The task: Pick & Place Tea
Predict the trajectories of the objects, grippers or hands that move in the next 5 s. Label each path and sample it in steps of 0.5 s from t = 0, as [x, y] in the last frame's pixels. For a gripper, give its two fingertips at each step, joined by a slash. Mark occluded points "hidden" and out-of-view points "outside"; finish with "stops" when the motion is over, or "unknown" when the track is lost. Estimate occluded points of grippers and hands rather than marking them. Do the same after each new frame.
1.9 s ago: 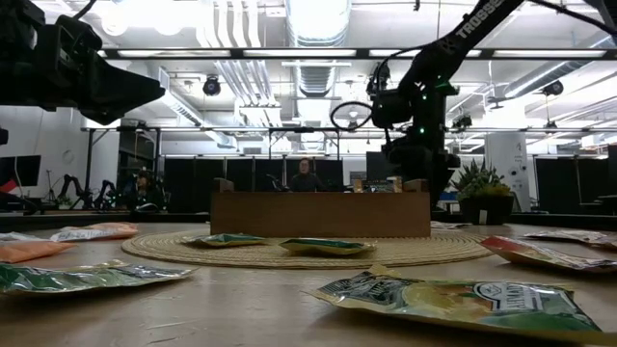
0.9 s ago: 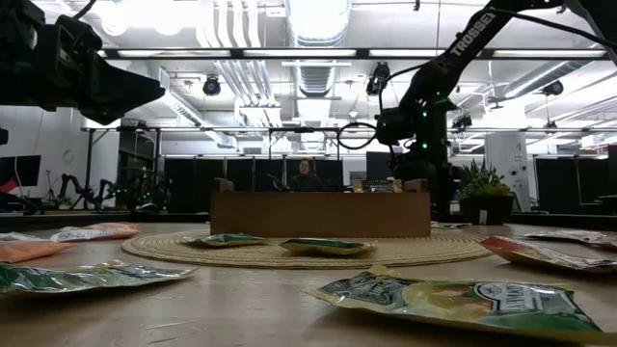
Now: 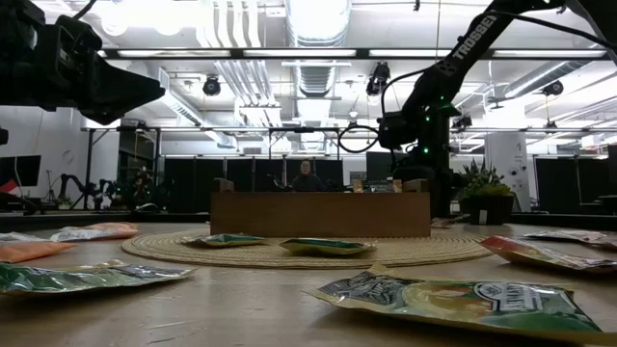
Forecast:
red and gold tea packet: [444, 221] [434, 214] [404, 156] [375, 98] [345, 40] [322, 21] [310, 18] [314, 12] [320, 14] [322, 11] [321, 8]
robot's left gripper: [164, 102]/[159, 97] [164, 102]/[159, 97] [164, 102]/[159, 97] [164, 103]/[159, 97] [165, 95]/[161, 87] [160, 36]/[155, 21] [192, 14]/outside [236, 9]/outside [277, 2]/outside [298, 16]/outside [305, 21]/outside
robot's right gripper: [427, 226]/[434, 225] [425, 216]/[425, 216] [383, 131]/[384, 131] [363, 72]/[364, 72] [337, 44]/[337, 45] [316, 21]/[317, 22] [305, 23]/[306, 24] [308, 8]/[309, 9] [311, 10]/[312, 11] outside outside

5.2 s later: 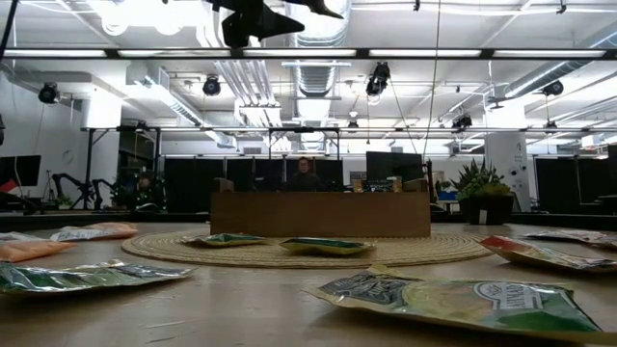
robot's left gripper: [305, 22]/outside [307, 17]/outside [309, 17]/outside [310, 13]/outside [315, 1]/[315, 1] [312, 2]/[312, 2] outside outside outside outside outside

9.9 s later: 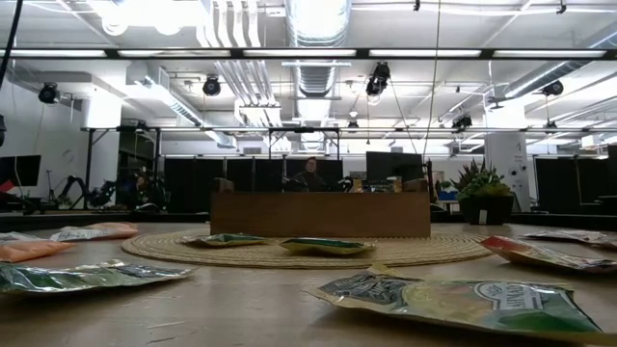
red and gold tea packet: hidden hidden hidden hidden hidden hidden [359, 2] [367, 53] [376, 105] [381, 149] [372, 167]
robot's left gripper: outside outside outside outside outside outside outside [355, 55]/[355, 55] [357, 112]/[357, 112] [348, 148]/[348, 148] [342, 161]/[342, 161]

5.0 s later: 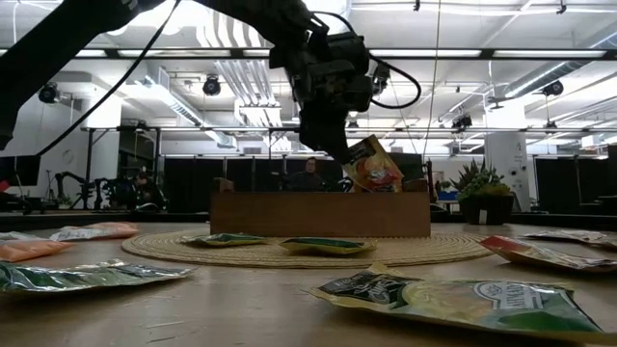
robot's left gripper: [342, 161]/[342, 161] [342, 162]/[342, 162] [335, 174]/[335, 174] [344, 174]/[344, 174] [345, 175]/[347, 169] [345, 155]/[349, 147] [362, 86]/[362, 86] outside outside outside outside
robot's right gripper: outside outside outside outside outside outside outside/[465, 15] [525, 54]/[516, 69] [553, 124]/[528, 139] [576, 182]/[532, 187] [584, 164]/[531, 175]

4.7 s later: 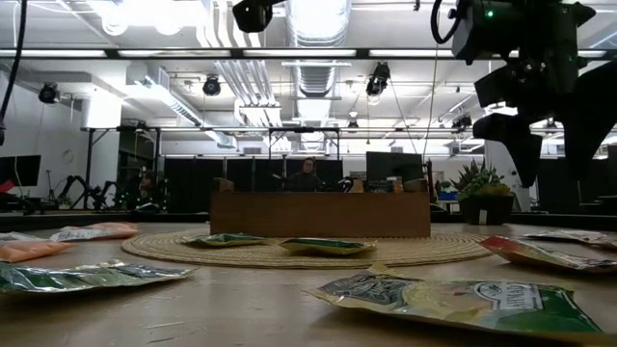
pinkish gold tea packet: [565, 236] [565, 236] [565, 236] [565, 236] [565, 236] [565, 236] [565, 236] [565, 236] [563, 234] [545, 218] [462, 156]
robot's right gripper: [573, 181]/[529, 187] [573, 180]/[521, 186] [591, 224]/[540, 225] [584, 218]/[536, 217] [564, 218]/[550, 218] [574, 218]/[540, 217] [561, 210]/[514, 209] [577, 227]/[525, 224] [590, 262]/[543, 256] [544, 245]/[543, 245] [432, 146]/[432, 146]

